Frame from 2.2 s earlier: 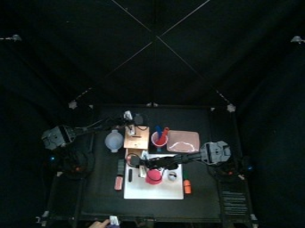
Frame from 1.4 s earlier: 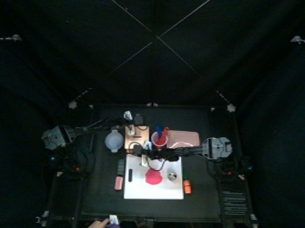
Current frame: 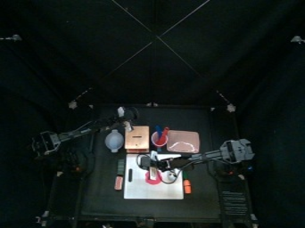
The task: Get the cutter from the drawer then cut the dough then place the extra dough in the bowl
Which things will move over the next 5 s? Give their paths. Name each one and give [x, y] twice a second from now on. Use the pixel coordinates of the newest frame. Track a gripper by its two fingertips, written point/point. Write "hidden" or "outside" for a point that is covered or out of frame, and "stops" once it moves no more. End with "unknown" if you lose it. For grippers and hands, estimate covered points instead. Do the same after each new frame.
round metal cutter: [172, 176] [172, 176] [172, 176] [172, 176] [172, 176] [172, 176] [171, 176] [166, 176] [158, 175] [154, 176] [154, 176]
left gripper: [133, 122]/[133, 124] [141, 137]/[141, 139] [140, 155]/[140, 156] [143, 161]/[143, 163] [144, 161]/[144, 162] [144, 161]/[144, 162] [144, 160]/[144, 161] [142, 159]/[142, 161] [140, 159]/[140, 160] stops
right gripper: [148, 164]/[148, 167] [167, 164]/[167, 167] [172, 165]/[172, 172] [174, 167]/[173, 176] [174, 170]/[172, 178] [173, 172]/[171, 179] [172, 173]/[170, 179] [167, 172]/[165, 179] [159, 172]/[157, 179] [155, 172]/[154, 179] [154, 173]/[153, 179]

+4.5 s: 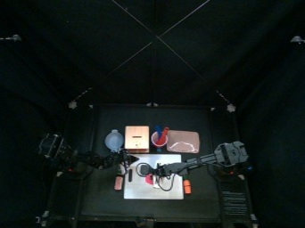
left gripper: [139, 159]/[139, 160] [139, 159]/[139, 160] [139, 159]/[139, 160] [139, 160]/[139, 161] [141, 162]/[141, 163] [144, 166]/[144, 167] [146, 168]/[146, 172] [148, 169]/[147, 177] [149, 172]/[148, 179] [150, 173]/[149, 179] [151, 174]/[150, 178]

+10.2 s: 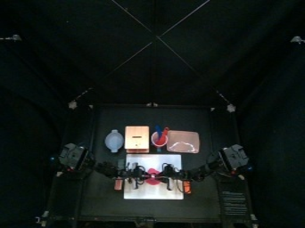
left gripper: [151, 175]/[151, 178] [151, 175]/[151, 178] [151, 175]/[151, 178] [151, 175]/[151, 178] [151, 175]/[151, 178] [150, 175]/[150, 178] [150, 175]/[150, 178] [149, 174]/[149, 178] [149, 173]/[148, 177] [148, 171]/[147, 177] [146, 170]/[145, 175]
right gripper: [155, 175]/[155, 178] [155, 175]/[155, 178] [155, 175]/[155, 178] [155, 175]/[155, 178] [155, 175]/[155, 178] [154, 175]/[154, 178] [153, 175]/[153, 179] [153, 174]/[153, 180] [153, 173]/[153, 180] [152, 172]/[153, 180] [152, 170]/[153, 179]

